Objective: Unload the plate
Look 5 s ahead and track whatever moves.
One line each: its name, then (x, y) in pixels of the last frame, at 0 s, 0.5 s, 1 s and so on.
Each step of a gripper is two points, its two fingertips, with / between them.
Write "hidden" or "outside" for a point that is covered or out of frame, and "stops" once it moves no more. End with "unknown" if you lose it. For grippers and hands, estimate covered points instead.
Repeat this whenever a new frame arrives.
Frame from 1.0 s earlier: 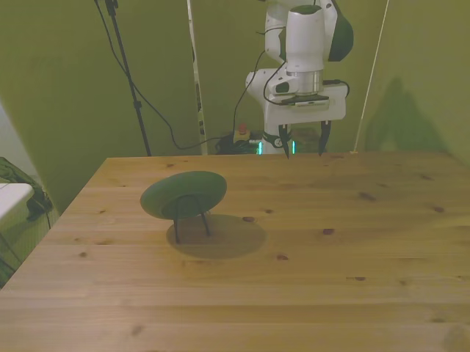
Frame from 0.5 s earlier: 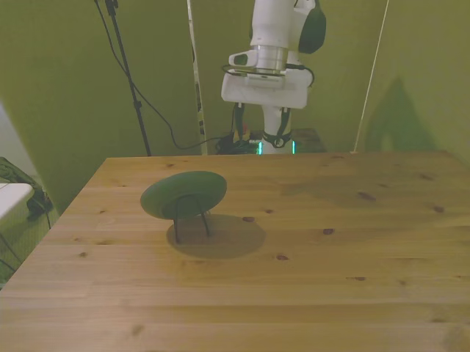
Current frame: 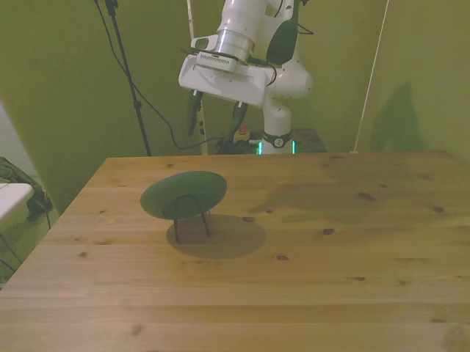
green plate: (184, 195) (184, 195) (184, 195) (184, 195) (184, 195) (184, 195) (184, 195) (184, 195) (172, 189) (170, 183) (211, 184)
black wire plate stand: (189, 216) (189, 216) (189, 216) (189, 216) (189, 216) (189, 216) (189, 216) (189, 216) (175, 216) (170, 217) (170, 218)
gripper: (192, 133)/(223, 143) (191, 153)/(224, 164) (202, 160)/(237, 171) (204, 151)/(237, 159) (191, 159)/(223, 167) (185, 171)/(218, 180) (186, 171)/(220, 180) (194, 173)/(211, 178) (195, 172)/(212, 177) (204, 170)/(204, 170) (244, 143)/(244, 143)

